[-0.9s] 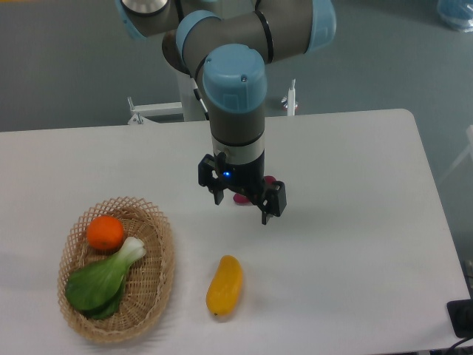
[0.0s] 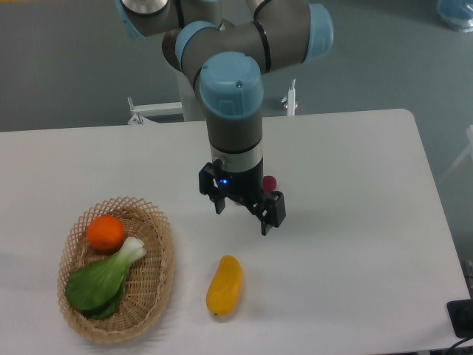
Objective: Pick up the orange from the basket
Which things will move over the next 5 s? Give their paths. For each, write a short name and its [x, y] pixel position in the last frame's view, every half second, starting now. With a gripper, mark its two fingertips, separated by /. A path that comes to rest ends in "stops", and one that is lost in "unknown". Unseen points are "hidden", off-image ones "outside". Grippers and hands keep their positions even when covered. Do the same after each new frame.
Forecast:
orange: [105, 233] [105, 233] [105, 233] [105, 233] [105, 233] [105, 233] [105, 233] [110, 238] [117, 245] [135, 251] [221, 241]
gripper: [264, 229]/[222, 211] [211, 253]/[182, 225] [123, 262]/[113, 226] [113, 249]/[106, 213] [112, 246]/[106, 211] [111, 251]/[104, 216] [108, 249]/[102, 216] [108, 244]/[103, 222] [99, 242]/[94, 224] [147, 255]/[131, 240] [247, 241]/[225, 230]

